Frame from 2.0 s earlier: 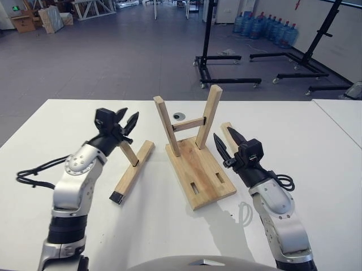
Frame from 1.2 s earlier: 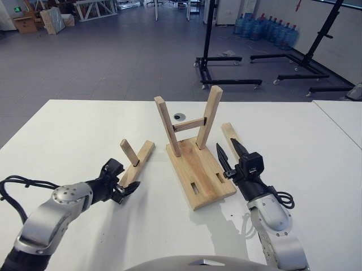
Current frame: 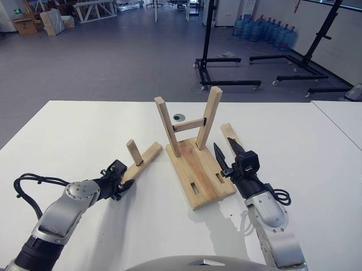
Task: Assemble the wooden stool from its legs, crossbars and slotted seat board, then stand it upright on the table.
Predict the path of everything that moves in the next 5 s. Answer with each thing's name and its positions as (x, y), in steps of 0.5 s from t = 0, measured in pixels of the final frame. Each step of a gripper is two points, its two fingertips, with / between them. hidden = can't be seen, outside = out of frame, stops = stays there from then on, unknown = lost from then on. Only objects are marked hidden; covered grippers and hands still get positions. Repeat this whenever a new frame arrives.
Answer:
wooden seat board with two fitted legs: (196, 155) (196, 155) (196, 155) (196, 155) (196, 155) (196, 155) (197, 156) (195, 154) (201, 141) (203, 138) (202, 137)
wooden leg with crossbar: (138, 166) (99, 43) (204, 69) (215, 88) (222, 99) (246, 127) (250, 146) (235, 149) (232, 139) (232, 137) (230, 137)
left gripper: (124, 174)/(135, 180) (89, 71)/(109, 75) (175, 84)/(189, 99) (185, 101)/(197, 117) (191, 108)/(202, 127) (159, 107)/(173, 123) (148, 109)/(163, 123) (151, 111)/(166, 124) (154, 103)/(171, 115) (156, 102)/(172, 112) (146, 106)/(163, 115)
right gripper: (214, 142)/(227, 137) (247, 99)/(261, 96) (234, 71)/(243, 73) (236, 70)/(244, 73) (240, 72)/(247, 75) (261, 105)/(268, 107) (259, 125)/(265, 126) (237, 129)/(249, 130) (231, 127)/(247, 128) (267, 47)/(286, 47) (277, 43)/(295, 45)

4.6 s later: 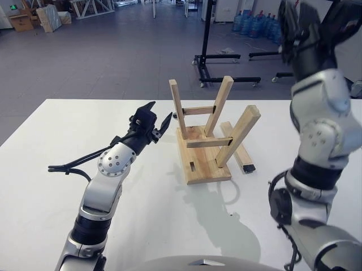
wooden leg with crossbar: (232, 137) (229, 137) (225, 138) stops
slotted wooden leg: (238, 147) (238, 147) (238, 147) (238, 147) (238, 147) (234, 116) (226, 49) (193, 52) (182, 67) (173, 66) (131, 88)
left gripper: (156, 102)/(173, 112) (143, 108)/(160, 116) (131, 115)/(147, 120) (131, 122)/(147, 127) (137, 130)/(154, 135) (141, 106)/(156, 108) (147, 51)/(157, 49) (151, 27)/(160, 24) (142, 19)/(152, 18) (129, 10)/(138, 7) (104, 55)/(112, 52)
right gripper: (282, 0)/(303, 2) (274, 58)/(292, 61) (267, 116)/(281, 119) (254, 145)/(268, 146) (240, 159)/(255, 157) (235, 138)/(253, 133) (232, 90)/(255, 78) (209, 99)/(232, 84) (200, 111)/(222, 97) (200, 111)/(227, 98) (250, 45)/(266, 48)

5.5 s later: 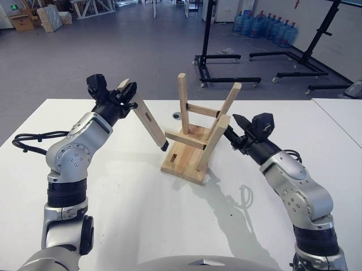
wooden seat board with two fitted legs: (195, 137) (194, 137) (193, 141) (192, 143) (192, 144) (192, 144) (191, 144) (190, 146) (188, 146) (196, 154) (206, 165)
wooden leg with crossbar: (207, 142) (208, 143) (208, 147) (207, 150) (206, 151) (205, 152) (203, 153) (202, 154) (202, 148) (208, 162) (214, 182)
slotted wooden leg: (144, 116) (141, 116) (146, 122) (152, 127) (156, 130) (158, 133) (158, 133) (158, 135) (157, 130) (163, 137) (173, 146)
left gripper: (128, 85)/(136, 82) (124, 86)/(132, 84) (130, 93)/(137, 90) (138, 98)/(146, 96) (145, 101)/(154, 99) (150, 103)/(159, 102) (150, 104)/(159, 102) (152, 107)/(161, 106) (152, 98)/(161, 96) (158, 104)/(170, 103) (166, 115)/(180, 116)
right gripper: (221, 124)/(232, 115) (220, 127)/(227, 115) (215, 136)/(221, 125) (212, 143)/(217, 132) (210, 144)/(215, 133) (208, 145)/(214, 134) (207, 147)/(212, 135) (204, 149)/(210, 137) (208, 137)/(215, 128) (205, 123)/(212, 115) (200, 110)/(207, 102)

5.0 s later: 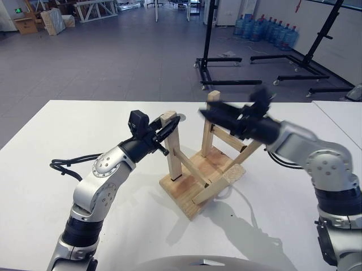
wooden seat board with two fitted legs: (206, 165) (207, 167) (202, 167) (201, 165) (199, 163) (196, 161) (194, 158) (195, 156) (194, 154) (188, 156) (184, 160)
wooden leg with crossbar: (214, 182) (213, 183) (203, 178) (199, 178) (193, 175) (188, 173) (182, 170) (177, 167) (169, 164) (150, 164) (136, 164)
slotted wooden leg: (173, 146) (174, 148) (162, 149) (161, 146) (158, 144) (156, 142) (154, 139) (153, 136) (150, 132) (143, 130) (141, 129)
left gripper: (166, 115)/(180, 116) (169, 117)/(183, 119) (156, 138)/(171, 143) (123, 0)/(152, 1) (126, 5)/(148, 4) (129, 10)/(144, 7) (126, 21)/(138, 19) (115, 44)/(131, 44) (107, 70)/(124, 73) (111, 112)/(124, 118) (108, 149)/(117, 158)
right gripper: (200, 110)/(207, 102) (175, 154)/(183, 140) (200, 110)/(208, 100) (199, 108)/(208, 100) (182, 126)/(190, 112) (165, 145)/(172, 124) (158, 161)/(165, 137) (166, 174)/(175, 155) (176, 184)/(186, 168) (191, 181)/(199, 165) (202, 182)/(210, 167)

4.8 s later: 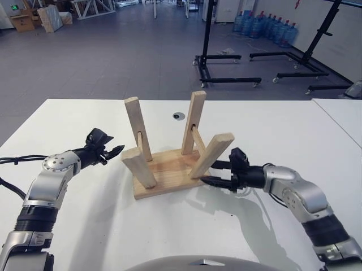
wooden seat board with two fitted legs: (184, 158) (184, 163) (182, 163) (188, 164) (192, 163) (191, 164) (194, 163) (197, 161) (198, 157) (202, 159) (206, 161)
wooden leg with crossbar: (139, 164) (133, 163) (130, 161) (135, 154) (142, 161) (145, 171) (150, 148) (157, 129) (163, 127) (162, 137) (162, 147)
slotted wooden leg: (139, 129) (145, 129) (144, 128) (156, 124) (155, 128) (149, 134) (155, 140) (161, 146) (165, 152) (163, 160) (162, 168)
left gripper: (114, 137)/(124, 146) (100, 168)/(107, 176) (135, 182)/(139, 191) (138, 165)/(143, 174) (153, 174)/(160, 185) (152, 184)/(157, 195) (152, 171)/(158, 177) (149, 149)/(155, 150) (135, 121)/(142, 122) (149, 143)/(154, 151) (163, 165)/(167, 179)
right gripper: (200, 179)/(208, 164) (206, 187)/(213, 172) (203, 181)/(210, 169) (205, 197)/(208, 182) (207, 193)/(213, 180) (206, 187)/(213, 177) (211, 173)/(218, 167) (220, 153)/(226, 152) (244, 137)/(251, 137) (232, 159)/(238, 155) (220, 181)/(225, 173)

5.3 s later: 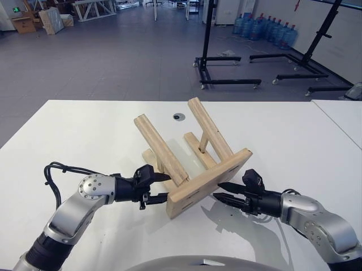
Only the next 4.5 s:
wooden seat board with two fitted legs: (208, 163) (205, 161) (205, 159) (210, 157) (204, 153) (200, 154) (191, 149) (185, 147) (184, 148) (174, 155)
wooden leg with crossbar: (162, 152) (159, 151) (160, 152) (168, 160) (161, 158) (159, 161) (149, 146) (141, 137) (140, 137) (131, 138)
slotted wooden leg: (161, 173) (159, 172) (159, 172) (164, 180) (161, 179) (158, 183) (150, 169) (144, 159) (143, 160) (136, 163)
left gripper: (171, 178)/(174, 196) (144, 165)/(149, 179) (122, 102)/(135, 108) (144, 108)/(152, 120) (115, 115)/(125, 124) (131, 102)/(141, 114) (108, 74)/(124, 81) (95, 68)/(111, 72) (94, 89)/(108, 92) (91, 104)/(105, 109)
right gripper: (213, 194)/(217, 184) (206, 195)/(211, 185) (205, 195)/(210, 184) (210, 196)/(216, 186) (217, 182)/(222, 175) (209, 184)/(214, 176) (183, 178)/(189, 168) (179, 161)/(184, 152) (200, 139)/(204, 132) (202, 163)/(208, 155)

